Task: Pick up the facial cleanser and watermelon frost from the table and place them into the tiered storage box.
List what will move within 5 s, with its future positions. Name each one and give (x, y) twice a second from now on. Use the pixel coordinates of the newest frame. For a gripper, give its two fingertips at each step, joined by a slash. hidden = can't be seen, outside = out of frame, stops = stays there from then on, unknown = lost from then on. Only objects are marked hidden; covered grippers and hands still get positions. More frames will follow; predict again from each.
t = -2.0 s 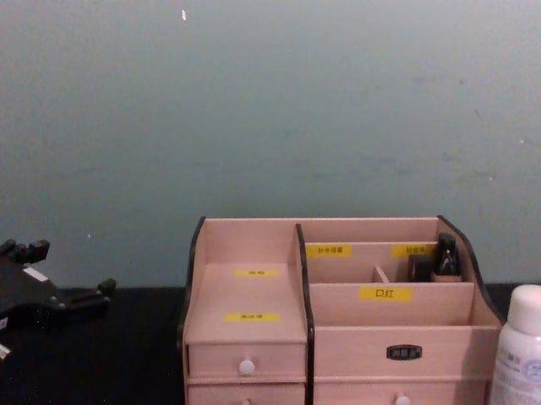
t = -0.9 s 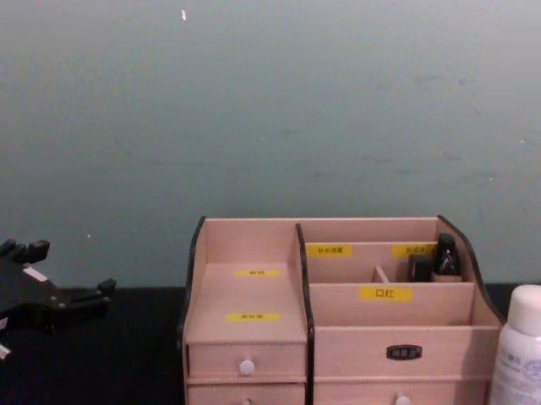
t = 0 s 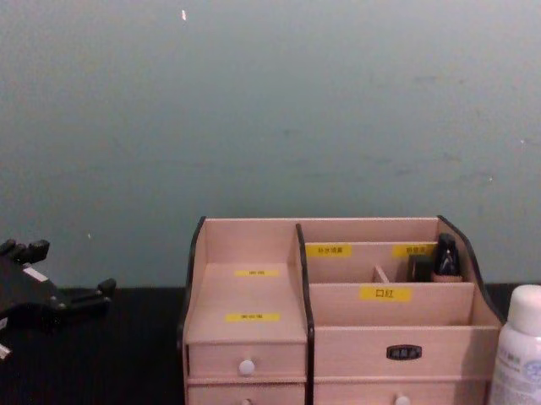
white spray bottle: (519, 372) (519, 372) (519, 372) (519, 372) (519, 372) (519, 372) (519, 372) (519, 372) (517, 373) (516, 364) (511, 316)
robot's right gripper: (528, 292)/outside (530, 291)/outside outside outside outside (509, 372)/outside (495, 385)/outside (496, 384)/outside (506, 378)/outside (506, 377)/outside (499, 323)/(535, 309)

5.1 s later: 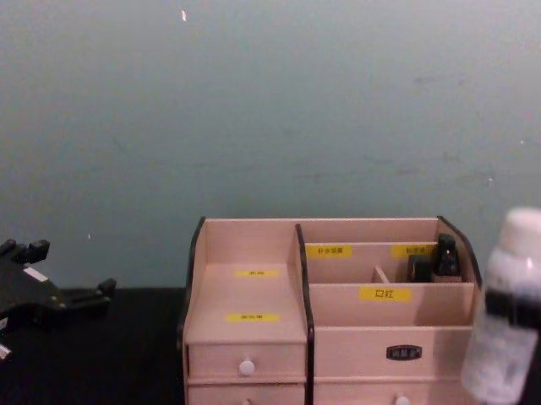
white spray bottle: (510, 306) (469, 187) (406, 172) (388, 184) (370, 196) (360, 214) (356, 235) (356, 250) (357, 253) stops
robot's right gripper: (495, 300)/(531, 286) (453, 181)/(486, 171) (389, 168)/(419, 160) (364, 189)/(393, 181) (351, 193)/(380, 185) (346, 205)/(375, 195) (341, 233)/(369, 222) (341, 254)/(369, 242) (339, 255)/(372, 241) (333, 258)/(380, 237) (333, 252)/(380, 232)

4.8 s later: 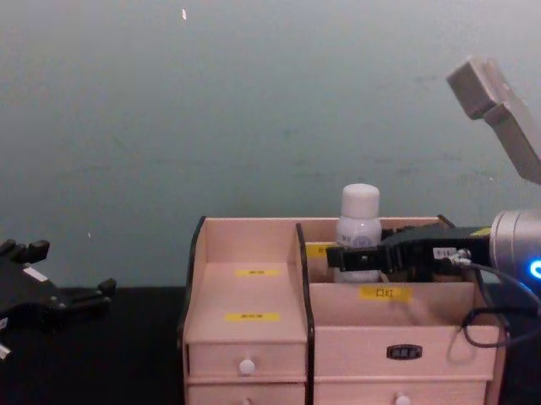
robot's right gripper: (333, 258)/(380, 237) (346, 221)/(393, 199) (403, 251)/(442, 216) outside/(518, 359) outside outside outside outside outside outside outside

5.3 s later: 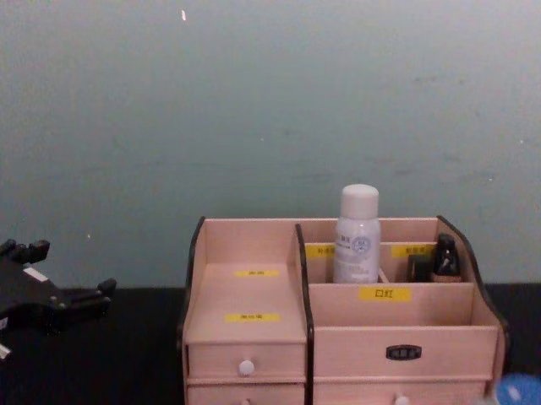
clear jar with blue lid: (516, 403) (417, 292) (320, 235) (267, 232) (258, 261) (257, 272) (256, 276) stops
robot's right gripper: outside (401, 284)/(421, 245) (307, 228)/(330, 199) (253, 226)/(278, 202) (242, 254)/(269, 231) (242, 268)/(269, 244) (239, 269)/(273, 240) (238, 269)/(275, 237) (253, 163)/(294, 133) (426, 167)/(485, 137) outside

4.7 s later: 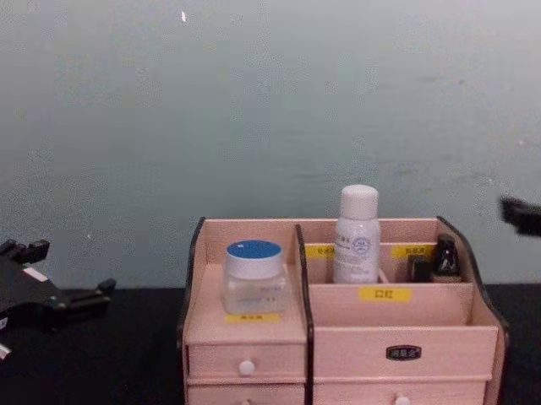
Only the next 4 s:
robot's right gripper: (508, 209)/outside outside outside stops

